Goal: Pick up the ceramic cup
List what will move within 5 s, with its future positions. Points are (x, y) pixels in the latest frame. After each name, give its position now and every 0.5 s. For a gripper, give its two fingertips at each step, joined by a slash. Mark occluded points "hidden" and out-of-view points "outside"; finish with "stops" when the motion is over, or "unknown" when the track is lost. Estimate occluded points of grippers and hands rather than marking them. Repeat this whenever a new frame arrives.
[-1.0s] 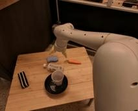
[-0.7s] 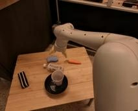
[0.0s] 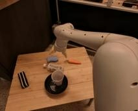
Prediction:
robot's right gripper: (50, 54)/(65, 56) (50, 54)/(65, 56) (50, 54)/(65, 56) (50, 54)/(65, 56) (51, 54)/(66, 57) (57, 59)/(72, 62) (57, 67)/(72, 70) (55, 73)/(70, 76) (56, 79)/(69, 81) (61, 80)/(65, 81) (62, 78)/(63, 78)

